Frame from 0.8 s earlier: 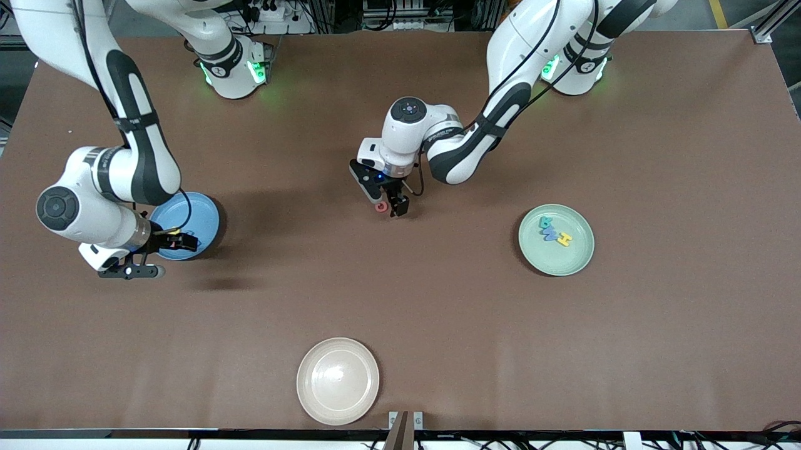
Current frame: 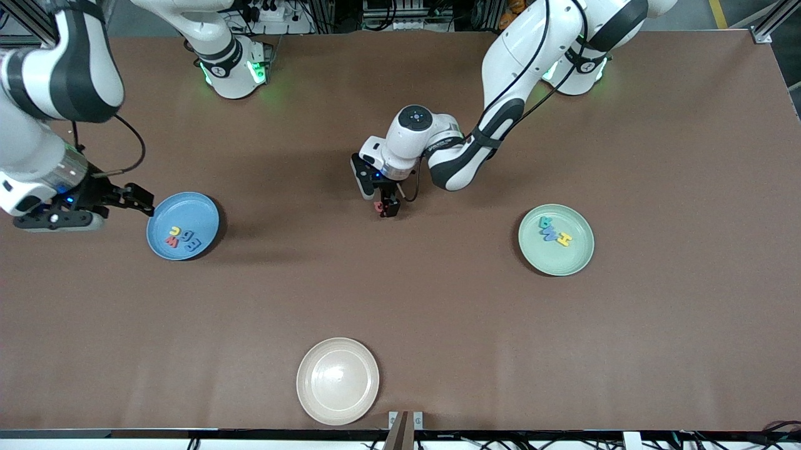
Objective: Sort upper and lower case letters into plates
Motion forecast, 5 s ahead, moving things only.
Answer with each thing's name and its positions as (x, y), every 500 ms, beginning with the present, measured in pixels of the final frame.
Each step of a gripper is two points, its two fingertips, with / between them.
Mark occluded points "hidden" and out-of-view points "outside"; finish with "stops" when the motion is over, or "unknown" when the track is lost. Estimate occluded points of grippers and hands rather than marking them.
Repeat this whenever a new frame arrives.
red foam letter: (380, 206) (380, 206) (380, 206) (380, 207) (379, 207) (378, 207) (390, 215) hidden hidden hidden (556, 220)
robot's left gripper: (372, 189)/(382, 215) (372, 192)/(380, 214) (376, 200)/(383, 218) (377, 204)/(382, 217) (375, 204)/(379, 215) (375, 204)/(379, 214) (385, 210)/(389, 220) (421, 213)/(428, 224) (518, 222)/(526, 232) (560, 222)/(569, 233) (569, 220)/(592, 246)
robot's right gripper: (110, 215)/(152, 213) (69, 201)/(116, 200) (39, 168)/(92, 166) (40, 157)/(93, 153) (39, 156)/(92, 152) (38, 155)/(92, 151) (33, 154)/(88, 151) (31, 158)/(87, 155) (28, 161)/(84, 159) (30, 162)/(88, 159) (28, 167)/(86, 165)

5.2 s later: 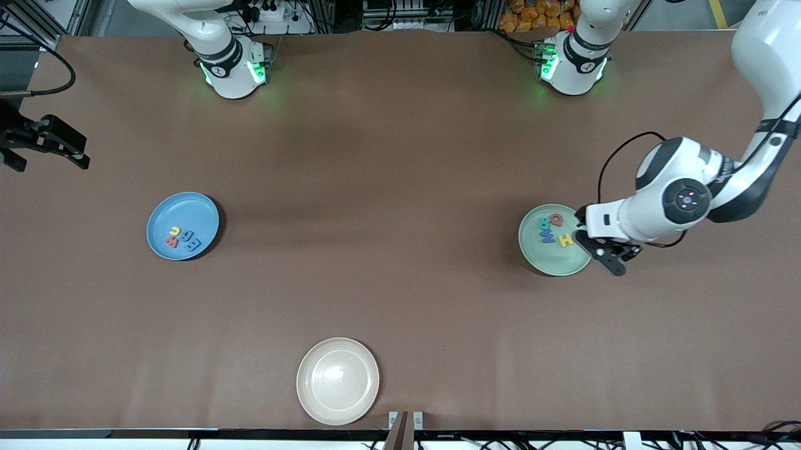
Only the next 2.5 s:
robot's left gripper: (581, 226)/(609, 250) (642, 257)/(687, 274) (661, 243)/(712, 254) (660, 220)/(713, 231) (655, 218)/(707, 230) (645, 222)/(698, 230)
robot's right gripper: (28, 167)/(86, 165) (29, 167)/(87, 164) (37, 167)/(95, 163) (42, 166)/(99, 162) stops

